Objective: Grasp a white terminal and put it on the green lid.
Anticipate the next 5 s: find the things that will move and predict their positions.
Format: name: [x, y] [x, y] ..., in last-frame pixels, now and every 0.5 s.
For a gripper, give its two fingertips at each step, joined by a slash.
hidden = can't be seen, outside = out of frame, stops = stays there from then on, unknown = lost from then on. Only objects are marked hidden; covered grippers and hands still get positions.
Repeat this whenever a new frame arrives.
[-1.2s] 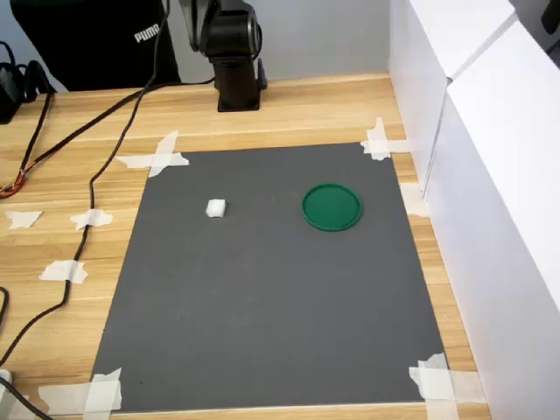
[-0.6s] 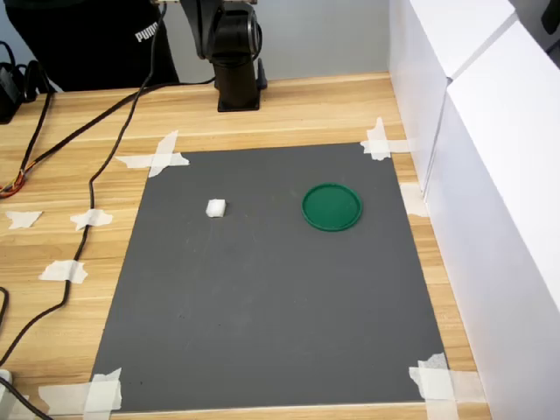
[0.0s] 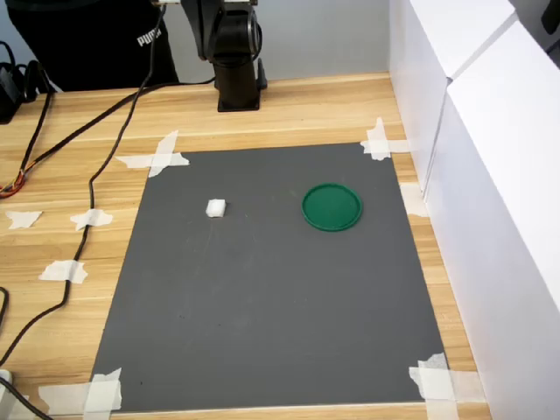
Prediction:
gripper: [206, 59]/[206, 59] [211, 83]/[211, 83] [205, 94]/[205, 94] [215, 125]/[204, 129] [235, 131]/[188, 152] [223, 146]/[177, 171] [223, 169]/[181, 195] [229, 182]/[189, 209] [230, 190]/[193, 219] [235, 192]/[199, 220] [233, 196]/[201, 218]

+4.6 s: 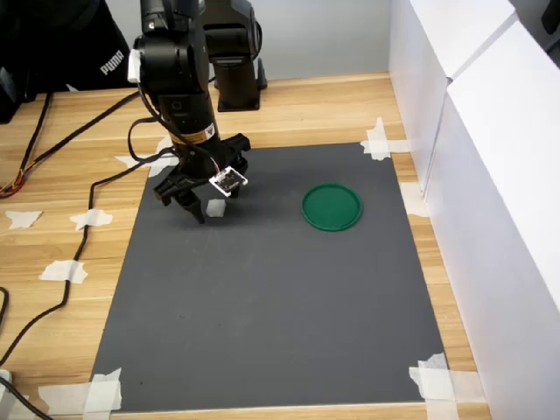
small white terminal block: [216, 208] [217, 207] [255, 182] [294, 164] [328, 169] [330, 185] [329, 195] stops
gripper: [235, 192]/[198, 220] [229, 198]/[205, 215] [234, 183]/[212, 197] [303, 154]/[286, 170] [330, 163]/[316, 182] [333, 175]/[319, 193] [334, 167]/[314, 194] [323, 150]/[301, 168] [173, 65]/[173, 65] [162, 34]/[162, 34] [194, 70]/[194, 70]

